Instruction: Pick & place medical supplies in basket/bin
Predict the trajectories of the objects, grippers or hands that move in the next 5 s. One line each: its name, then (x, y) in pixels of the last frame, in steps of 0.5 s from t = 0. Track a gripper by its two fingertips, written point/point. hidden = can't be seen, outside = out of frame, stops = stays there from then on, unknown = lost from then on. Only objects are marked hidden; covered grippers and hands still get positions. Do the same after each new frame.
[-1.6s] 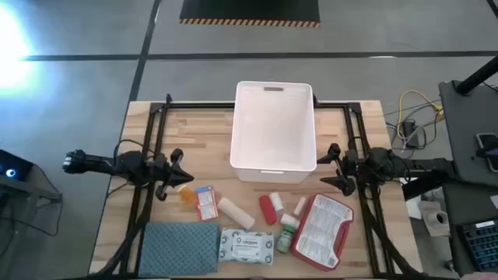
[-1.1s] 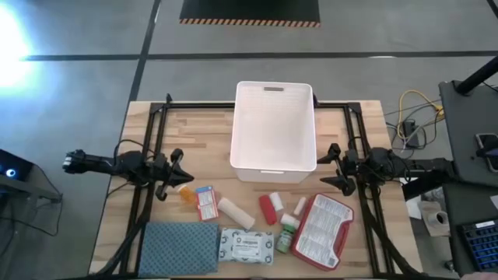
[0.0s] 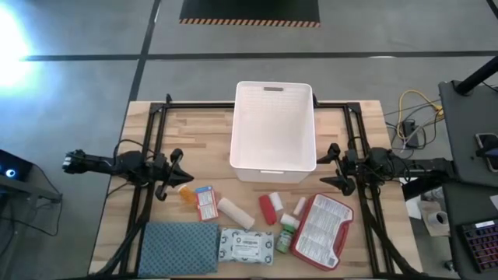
red first aid kit: (321, 232) (321, 232) (321, 232) (321, 232) (321, 232) (321, 232) (318, 229) (302, 219) (300, 220) (302, 224) (305, 229)
green supplement bottle: (285, 239) (285, 239) (285, 239) (285, 239) (285, 239) (285, 239) (280, 236) (271, 229) stops
white pill bottle: (290, 222) (290, 222) (290, 222) (290, 222) (290, 222) (290, 222) (287, 219) (272, 210) (270, 208) (266, 207) (262, 206)
white pill bottle: (276, 201) (276, 201) (276, 201) (276, 201) (276, 201) (276, 201) (276, 201) (268, 194) (266, 194) (262, 191) (257, 188)
small white gauze roll: (300, 206) (300, 206) (300, 206) (300, 206) (300, 206) (300, 206) (295, 205) (278, 196) (276, 195) (273, 193) (269, 192)
red bandage roll: (268, 210) (268, 210) (268, 210) (268, 210) (268, 210) (268, 210) (268, 210) (256, 205) (255, 205) (251, 205) (247, 205)
robot's right gripper: (319, 178)/(314, 163) (324, 167)/(316, 167) (369, 139)/(348, 136) (322, 174)/(330, 171) (343, 218)/(354, 207) (347, 247)/(364, 243) (340, 242)/(356, 238) (320, 232)/(334, 229) (315, 230)/(329, 227) (315, 221)/(320, 220) (318, 216)/(320, 215)

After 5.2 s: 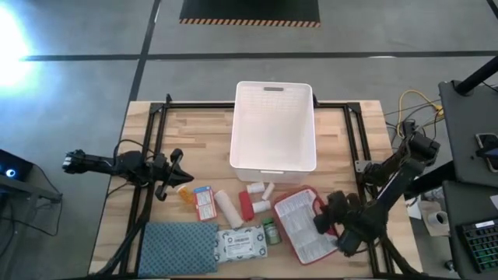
red first aid kit: (307, 226) (310, 216) (292, 124) (278, 118) (271, 130) stops
robot's left gripper: (194, 180)/(194, 180) (194, 180)/(194, 180) (194, 180)/(194, 180) (194, 180)/(194, 180) (194, 180)/(194, 180) (194, 179)/(194, 179) (193, 171)/(193, 171) (195, 177)/(195, 177) (187, 195)/(186, 199) (188, 193)/(180, 207) (192, 188)/(185, 203)
robot's right gripper: (321, 207)/(322, 206) (321, 186)/(321, 185) (310, 112)/(311, 112) (295, 108)/(296, 107) (294, 111)/(304, 108) (299, 143)/(307, 133) (306, 196)/(313, 186) (309, 207)/(314, 197) (309, 204)/(314, 193) stops

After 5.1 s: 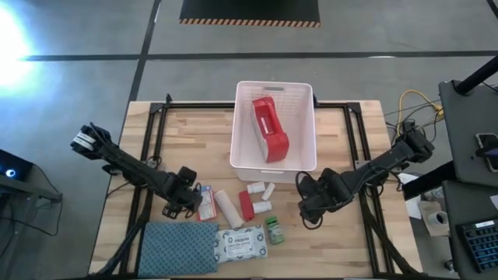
orange pill bottle: hidden hidden hidden hidden hidden (262, 140) (254, 158) hidden hidden (261, 167) (261, 168)
robot's left gripper: (189, 188)/(182, 203) (177, 189)/(175, 204) (177, 193)/(178, 202) (201, 197)/(202, 205) (250, 136)/(253, 145) (256, 133)/(260, 143) (257, 122)/(262, 138) (211, 177)/(212, 193) (196, 195)/(207, 195) (192, 200)/(204, 201) (200, 200)/(208, 210)
robot's right gripper: (309, 201)/(315, 191) (308, 199)/(314, 189) (308, 198)/(313, 188) (311, 202)/(318, 193) (314, 199)/(321, 190) (318, 203)/(324, 195) (321, 202)/(327, 194) (316, 197)/(323, 189) (311, 210)/(317, 202) (306, 219)/(312, 212) (286, 236)/(292, 230)

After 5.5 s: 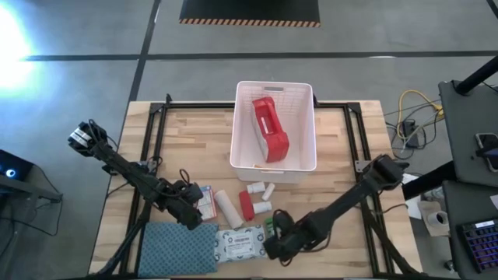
green supplement bottle: (272, 230) (272, 230) hidden (277, 232) (276, 232) (275, 233) (275, 233) (275, 233) (275, 233) hidden (253, 141)
robot's left gripper: (196, 204)/(202, 215) (196, 203)/(201, 215) (194, 206)/(200, 217) (190, 210)/(198, 220) (190, 213)/(200, 220) (190, 213)/(199, 220) (190, 212)/(200, 220) (190, 212)/(200, 220) (190, 212)/(200, 220) (191, 211)/(200, 219) (206, 209)/(214, 216)
robot's right gripper: (273, 244)/(283, 238) (269, 239)/(285, 232) (267, 235)/(283, 231) (266, 230)/(281, 223) (262, 229)/(276, 221) (263, 229)/(276, 221) (265, 232)/(279, 224) (264, 233)/(277, 225) (267, 234)/(278, 226) (267, 233)/(275, 227) (242, 194)/(247, 184)

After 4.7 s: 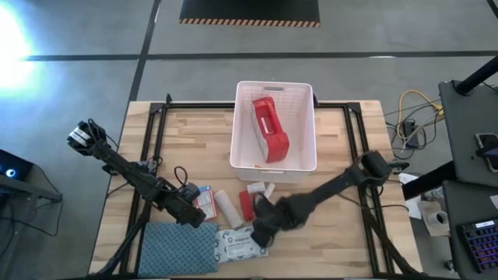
green supplement bottle: hidden (253, 141) (245, 106) (252, 149) (254, 152) stops
robot's left gripper: (194, 211)/(203, 218) (211, 214)/(219, 220) (220, 219)/(227, 226) (227, 205)/(234, 213) (206, 210)/(213, 220) (194, 206)/(206, 208) (211, 204)/(218, 215) (204, 213)/(211, 224) (200, 213)/(206, 224) (199, 209)/(205, 221) (199, 208)/(206, 220)
robot's right gripper: (259, 226)/(266, 218) (247, 146)/(255, 136) (286, 109)/(302, 97) (296, 150)/(306, 135) (314, 200)/(325, 186) (303, 218)/(315, 208) (278, 228)/(278, 210) (261, 220)/(262, 203) (260, 224)/(263, 209) (259, 203)/(259, 201) (263, 219)/(265, 205)

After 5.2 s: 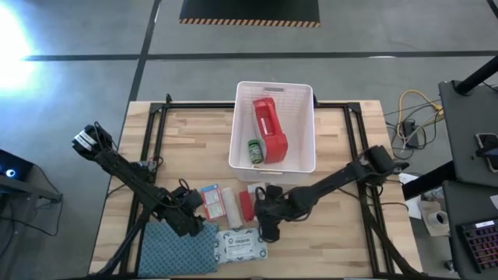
red first aid kit: (269, 131) (269, 131) (269, 131) (269, 131) (269, 131) (272, 135) (280, 148) (282, 141) (282, 131) stops
orange pill bottle: (260, 170) (260, 170) (260, 170) (260, 170) (260, 170) (261, 173) (263, 185) hidden (279, 168) stops
green supplement bottle: (255, 152) (255, 152) (255, 152) (255, 152) (255, 152) (255, 155) (256, 166) (261, 164) (263, 156) stops
white pill bottle: hidden hidden hidden (276, 146) hidden hidden (289, 188) hidden (307, 154) stops
white pill bottle: (256, 187) (256, 187) (256, 187) (257, 187) (257, 187) (257, 192) (259, 208) (259, 212) stops
small white gauze roll: (268, 191) (268, 191) (269, 192) (270, 193) (270, 193) (270, 198) (272, 216) (283, 224) (285, 226) (284, 225) hidden
white plastic basket: (273, 132) (273, 132) (273, 132) (273, 132) (273, 132) (275, 137) (281, 151) (286, 141) (289, 131) stops
robot's left gripper: (199, 208)/(205, 220) (199, 208)/(205, 219) (199, 207)/(205, 219) (202, 207)/(208, 219) (202, 208)/(209, 218) (204, 206)/(213, 214) (209, 207)/(216, 218) stops
robot's right gripper: (260, 224)/(262, 207) (261, 224)/(263, 210) (258, 215)/(260, 208) (272, 142)/(280, 135) (276, 139)/(287, 127) (293, 173)/(303, 161) (301, 207)/(303, 190) (306, 167)/(317, 154) (300, 225)/(299, 207) (286, 241)/(280, 228) (284, 232)/(277, 219)

